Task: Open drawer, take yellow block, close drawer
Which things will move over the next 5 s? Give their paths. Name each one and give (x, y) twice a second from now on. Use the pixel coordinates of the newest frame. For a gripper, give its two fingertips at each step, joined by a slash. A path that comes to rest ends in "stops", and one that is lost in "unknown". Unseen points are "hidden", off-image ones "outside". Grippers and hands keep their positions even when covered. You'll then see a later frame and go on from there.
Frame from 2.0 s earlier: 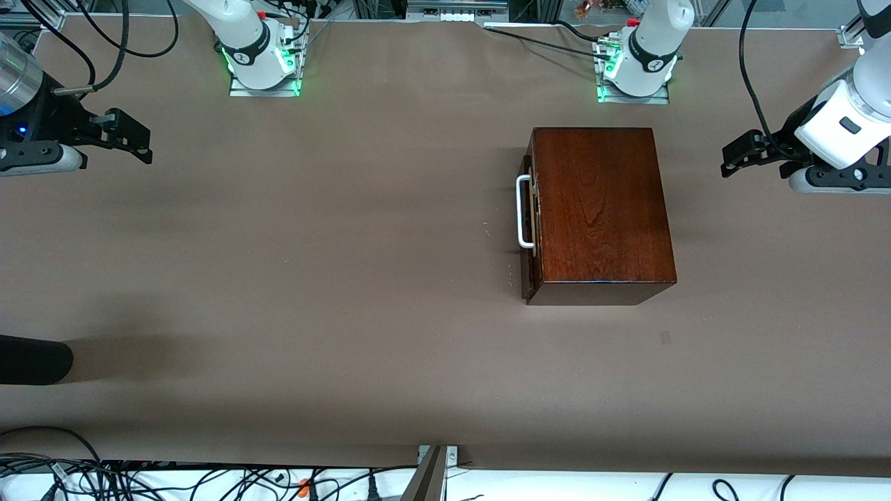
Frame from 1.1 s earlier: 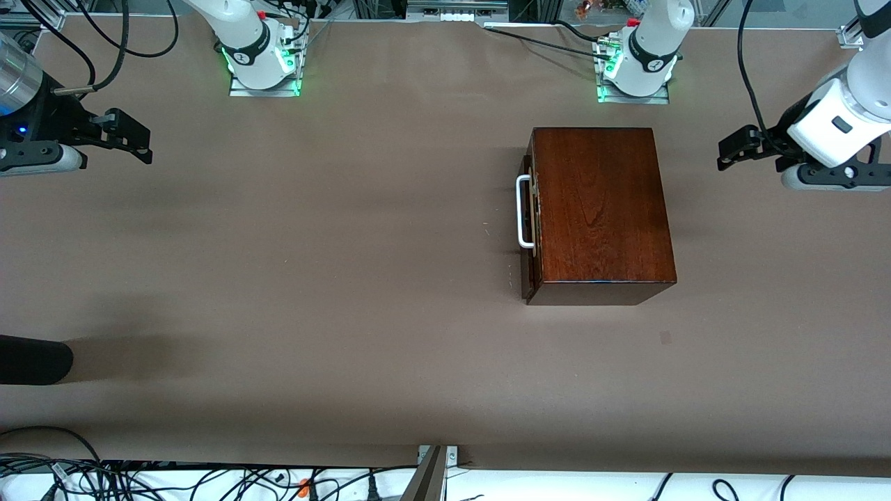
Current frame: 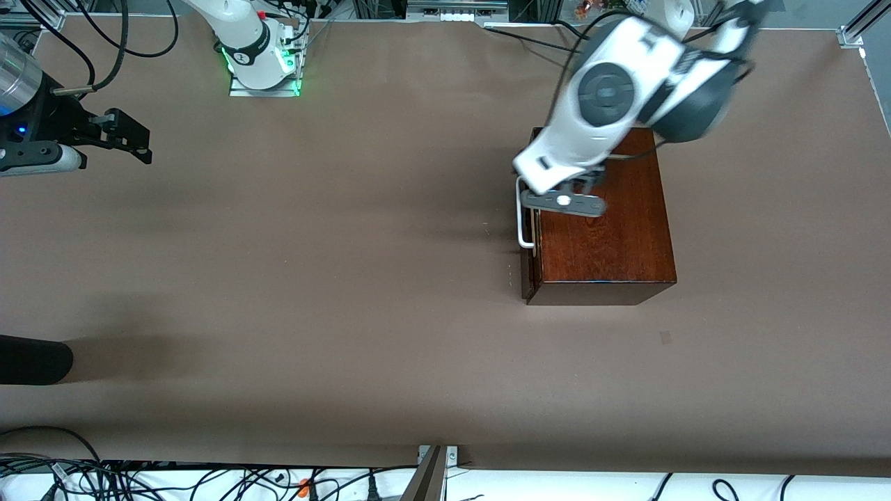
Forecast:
wooden drawer with white handle: (590, 214) (590, 214) (590, 214) (590, 214) (590, 214) (589, 214) (585, 214) (574, 214) (555, 214) (541, 214) (538, 214)
yellow block: hidden hidden hidden hidden hidden hidden hidden (535, 188) (518, 188) (504, 189) (500, 189)
robot's left gripper: (532, 176)/(577, 182) (502, 189)/(544, 191) (496, 197)/(537, 197) (487, 203)/(526, 203) (487, 209)/(526, 209) (482, 207)/(520, 206) (478, 206)/(515, 204) (467, 207)/(505, 205) (441, 205)/(479, 203) (428, 205)/(467, 204) (426, 205)/(466, 204)

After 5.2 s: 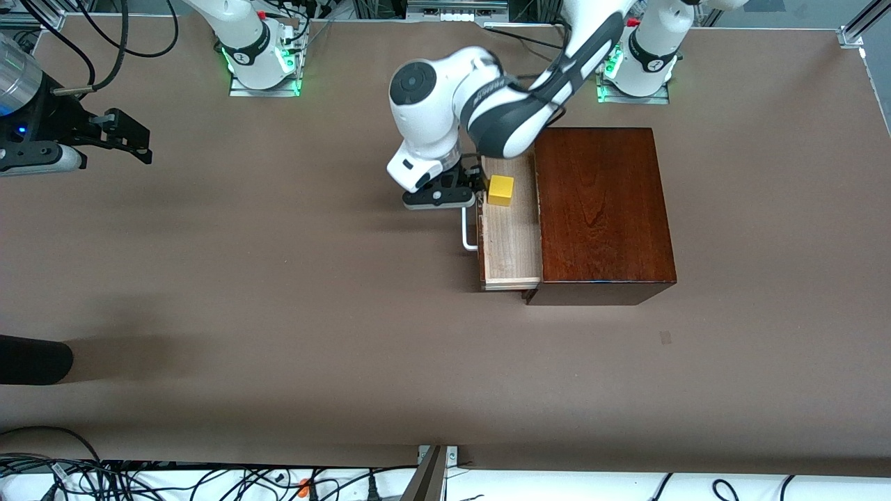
robot's left gripper: (432, 198)/(473, 196) (499, 187)/(547, 193) (627, 195)/(681, 202) (717, 203)/(774, 205) (730, 168)/(785, 170) stops
robot's right gripper: (88, 164)/(148, 159) (90, 164)/(150, 159) (141, 160)/(195, 148) (235, 149)/(286, 126) (354, 159)/(394, 130) (454, 171)/(479, 141) (505, 174)/(517, 142) (503, 186)/(512, 153) (501, 196)/(510, 164) stops

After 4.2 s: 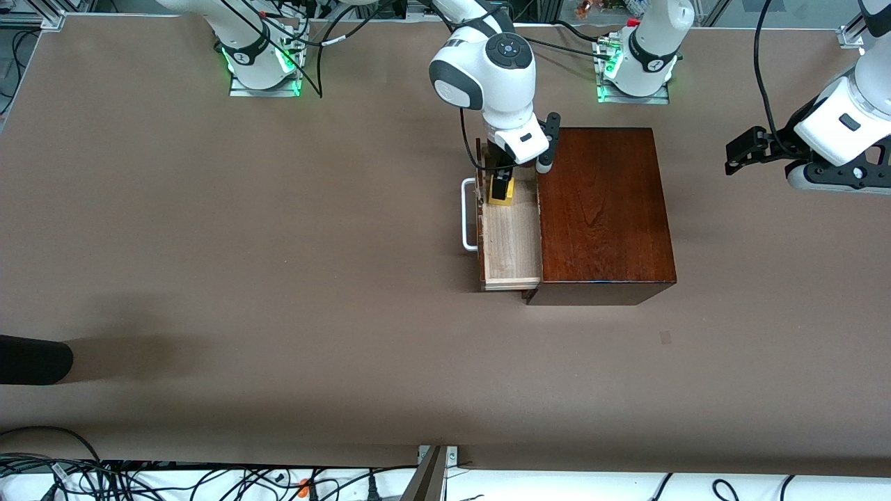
yellow block: (500, 189) (500, 189) (501, 189) (501, 189) (503, 188) (500, 188) (471, 201) (394, 238) (312, 267) (234, 263) (228, 261)
robot's left gripper: (729, 169)/(785, 173) (728, 169)/(784, 173) (728, 169)/(784, 173) (726, 169)/(782, 173) (725, 169)/(781, 173) (725, 169)/(781, 173) (725, 169)/(781, 173) (717, 164)/(773, 170) (647, 142)/(699, 156) (577, 146)/(610, 181) (490, 186)/(497, 228)
robot's right gripper: (502, 198)/(510, 166) (502, 199)/(510, 166) (503, 198)/(510, 165) (499, 202)/(506, 170) (499, 202)/(503, 180) (502, 195)/(505, 176) (470, 210)/(478, 189) (384, 246)/(401, 223) (284, 276)/(308, 255) (213, 271)/(237, 257) (214, 268)/(237, 259)

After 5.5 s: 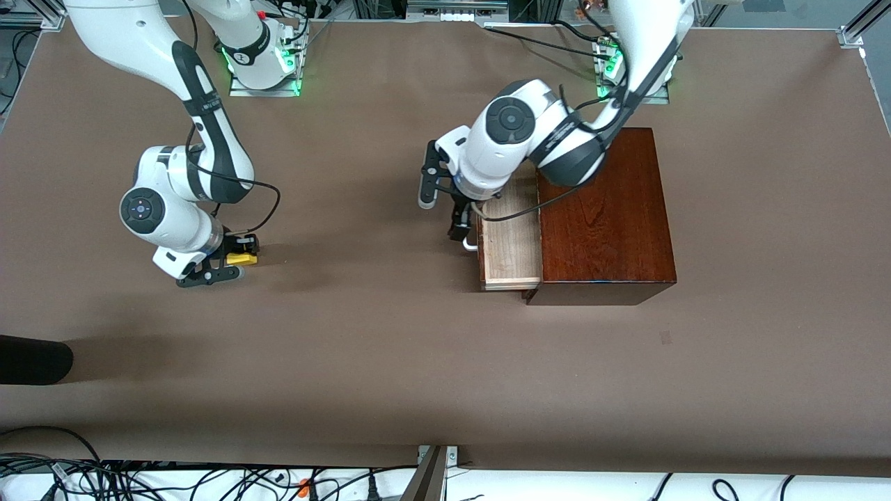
wooden drawer with white handle: (537, 214) (537, 214) (553, 214) (569, 214) (584, 214) stops
robot's left gripper: (458, 196)/(454, 234) (451, 203)/(444, 239) (457, 205)/(450, 241) (485, 209)/(480, 246) (504, 212)/(501, 250) (510, 212)/(507, 250) (507, 192)/(513, 234) (610, 169)/(645, 210) (707, 175)/(765, 192) (741, 177)/(801, 183) (735, 179)/(793, 185)
robot's right gripper: (229, 257)/(251, 253) (238, 251)/(258, 249) (229, 253)/(262, 250) (204, 250)/(243, 245) (171, 211)/(214, 204) (120, 186)/(172, 177) (118, 184)/(170, 175) (91, 179)/(146, 172) (77, 174)/(135, 167) stops

